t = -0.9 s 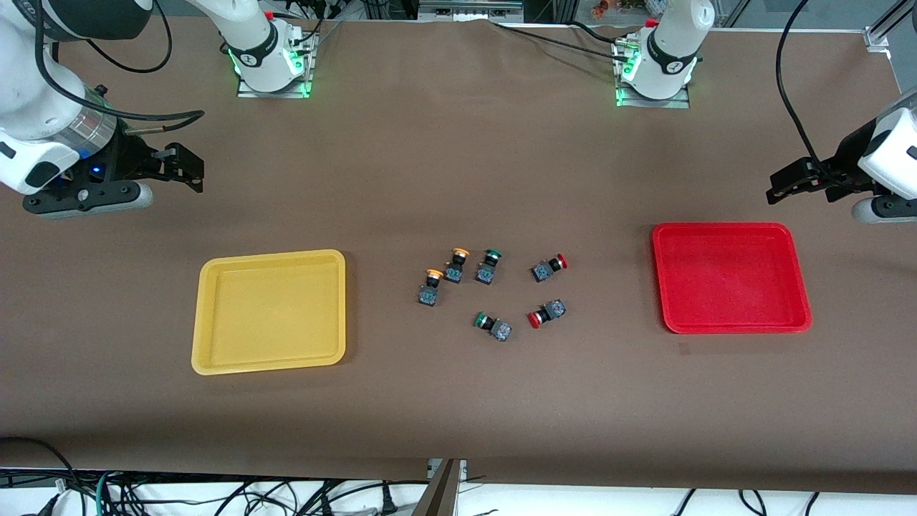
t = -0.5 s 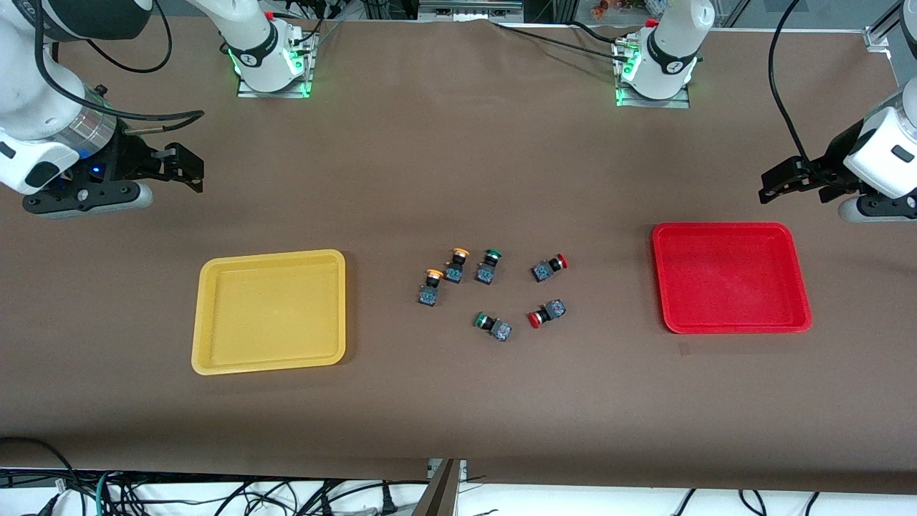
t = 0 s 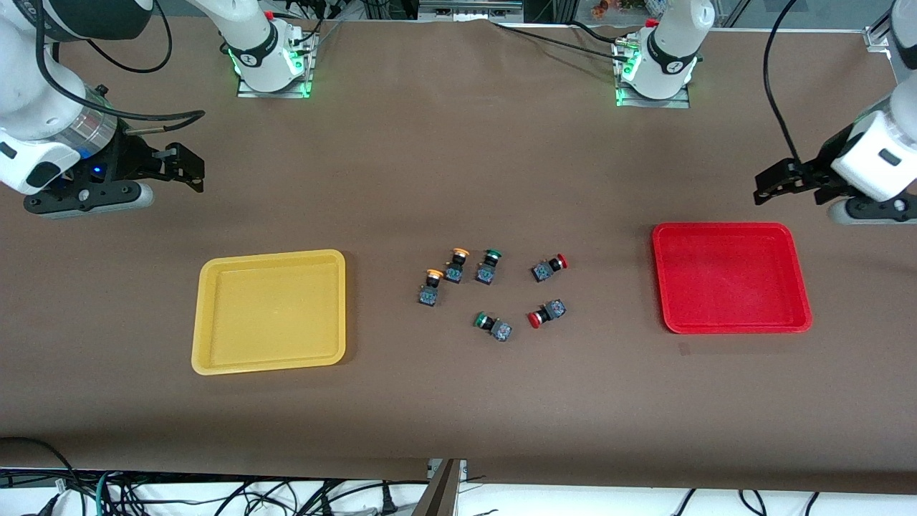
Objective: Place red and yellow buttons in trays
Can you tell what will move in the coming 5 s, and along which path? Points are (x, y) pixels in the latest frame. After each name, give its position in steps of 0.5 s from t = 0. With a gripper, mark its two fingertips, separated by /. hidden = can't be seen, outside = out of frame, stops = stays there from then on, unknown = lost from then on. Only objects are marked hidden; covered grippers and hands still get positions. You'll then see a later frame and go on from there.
yellow push button: (430, 288) (430, 288) (430, 288) (430, 288) (430, 288) (406, 288) (304, 310) (283, 311) stops
red push button: (546, 312) (546, 312) (546, 312) hidden hidden hidden (705, 275) hidden hidden (706, 275) (706, 275)
robot's left gripper: (755, 200)/(811, 200) (662, 236)/(711, 243) (578, 299)/(614, 322) (537, 301)/(564, 329) (539, 316)/(555, 332) (620, 299)/(635, 310) (696, 277)/(714, 286) (636, 273)/(671, 293) (528, 259)/(565, 269) (528, 267)/(564, 276) (534, 269)/(557, 275)
robot's right gripper: (141, 196)/(199, 189) (249, 240)/(299, 232) (363, 286)/(402, 293) (408, 279)/(443, 289) (418, 283)/(443, 290) (399, 284)/(411, 287) (297, 302)/(311, 301) (262, 304)/(300, 301) (354, 273)/(390, 281) (421, 262)/(453, 274) (439, 268)/(462, 277)

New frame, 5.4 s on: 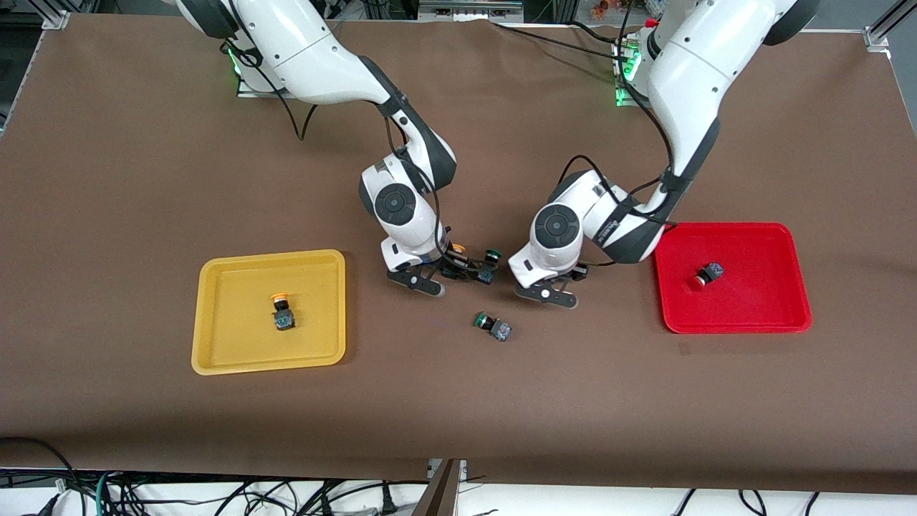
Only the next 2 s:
yellow push button: (454, 261) (429, 263) (336, 286) (326, 292) (325, 292)
robot's left gripper: (543, 271)/(564, 276) (642, 273)/(666, 276) (680, 288)/(722, 301) (722, 273)/(779, 285) (776, 264)/(834, 266)
robot's right gripper: (444, 270)/(458, 275) (420, 271)/(435, 276) (331, 295)/(349, 295) (295, 303)/(327, 302) (267, 284)/(312, 280)

